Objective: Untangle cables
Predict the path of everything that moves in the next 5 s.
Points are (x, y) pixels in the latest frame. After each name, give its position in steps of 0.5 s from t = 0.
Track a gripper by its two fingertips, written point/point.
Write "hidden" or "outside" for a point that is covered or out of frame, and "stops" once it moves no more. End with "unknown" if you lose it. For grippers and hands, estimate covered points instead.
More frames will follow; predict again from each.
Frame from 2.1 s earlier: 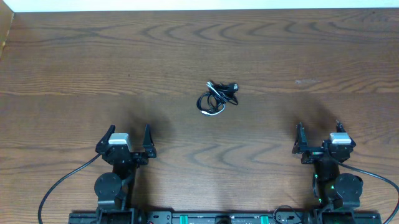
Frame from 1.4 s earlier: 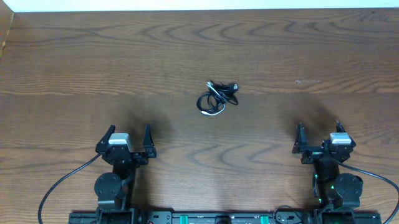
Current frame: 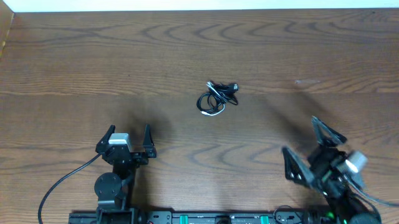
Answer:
robot's left gripper: (114, 126)/(146, 125) (114, 126)/(146, 125) (114, 126)/(146, 125) (129, 117)/(161, 125) (128, 109)/(161, 121) (146, 121)/(173, 118) (133, 135)/(163, 127) stops
robot's right gripper: (285, 148)/(313, 120) (302, 134)/(344, 110) (275, 130)/(295, 115) (260, 151)/(285, 140) (257, 147)/(285, 137) (246, 143)/(265, 136) (234, 101)/(258, 96) (217, 94)/(226, 92) (212, 96)/(221, 94) (214, 95)/(223, 93) (216, 98)/(221, 97)

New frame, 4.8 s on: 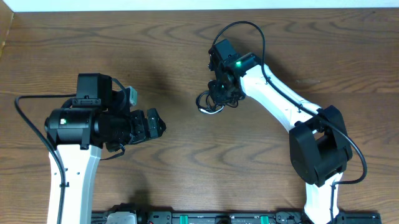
black cable: (218, 97) (218, 97) (218, 97) (218, 96) (218, 95) (211, 106) (206, 113) (206, 113) (207, 110) (214, 103) (220, 100)
white cable: (214, 100) (214, 100) (213, 100) (213, 97) (212, 96) (204, 108) (199, 116) (199, 116) (197, 111) (203, 99) (208, 99)
robot's right gripper: (216, 98)/(222, 96) (213, 97)/(222, 95) (212, 105)/(220, 103) (215, 101)/(222, 98) (220, 99)/(220, 99) (215, 73)/(215, 73) (214, 88)/(231, 83) (204, 112)/(220, 106) (215, 109)/(218, 108) (214, 92)/(214, 92) (218, 78)/(218, 78)

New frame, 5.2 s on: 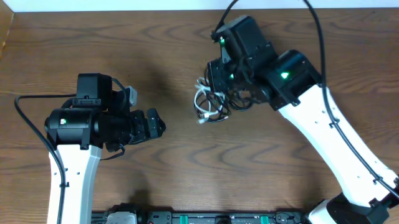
black cable: (222, 101) (220, 96) (218, 92) (219, 94) (221, 101) (220, 107) (217, 105) (218, 110) (220, 112) (222, 106) (226, 102)
white cable: (208, 102) (200, 95) (195, 92) (207, 106) (218, 105) (208, 109) (197, 115) (195, 122) (192, 117) (200, 118) (218, 111)
robot's right gripper: (213, 69)/(213, 69) (227, 62)/(227, 62) (210, 38)/(210, 38) (202, 74)/(202, 74) (231, 64)/(231, 64) (226, 66)/(226, 66) (216, 58)/(216, 58) (201, 66)/(201, 66) (233, 88)/(233, 88) (210, 35)/(210, 35) (210, 55)/(210, 55)

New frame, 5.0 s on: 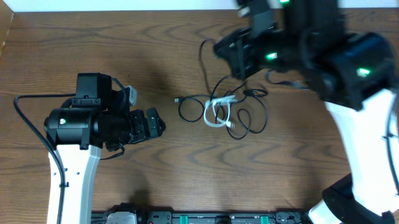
black cable: (227, 101) (220, 109) stops
white cable: (219, 111) (203, 119) (197, 118) (195, 114) (193, 111) (193, 111) (191, 110) (194, 112) stops
robot's right gripper: (213, 52)/(213, 52) (215, 66)/(235, 61) (200, 98)/(230, 89) (178, 109)/(204, 103) (189, 113)/(209, 110) (188, 111)/(201, 109) (196, 110)/(196, 110) (202, 70)/(202, 70) (190, 97)/(204, 93) (190, 112)/(201, 107) (199, 111)/(199, 111)

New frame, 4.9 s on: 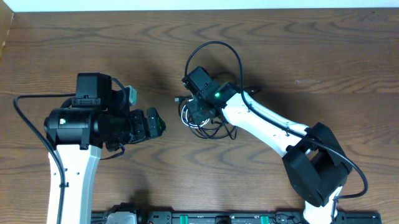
black cable: (218, 111) (218, 111) (221, 111) (228, 112) (235, 114) stops
white cable: (196, 114) (201, 104) (216, 96) (243, 94) (270, 92) (257, 102) (235, 114) (226, 119) stops
robot's right gripper: (198, 110)/(198, 110) (200, 51)/(200, 51) (228, 66)/(228, 66) (211, 67)/(211, 67) (351, 44)/(351, 44) (242, 46)/(242, 46) (224, 74)/(227, 73) (217, 98)/(252, 86) (217, 133)/(246, 118) (220, 152)/(236, 137) (226, 155)/(239, 141)

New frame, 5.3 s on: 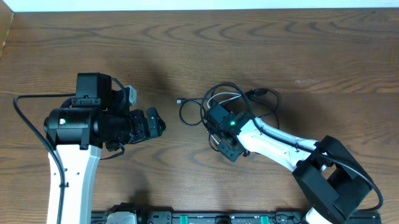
black cable: (236, 115) (238, 117) (233, 116) (228, 108) (228, 109) (218, 118) (206, 121) (206, 121) (206, 121) (212, 118) (217, 114)
white cable: (226, 119) (228, 115) (220, 115) (219, 88) (216, 87) (205, 105) (197, 111) (197, 111) (197, 111) (200, 98) (203, 85)
robot's right gripper: (229, 152)/(237, 142) (234, 140)/(234, 140) (223, 112)/(223, 112) (230, 34)/(230, 34) (230, 45)/(230, 45) (220, 49)/(220, 49) (206, 75)/(216, 70) (186, 95)/(204, 86) (190, 100)/(206, 83) (200, 96)/(202, 94) (220, 43)/(220, 43)

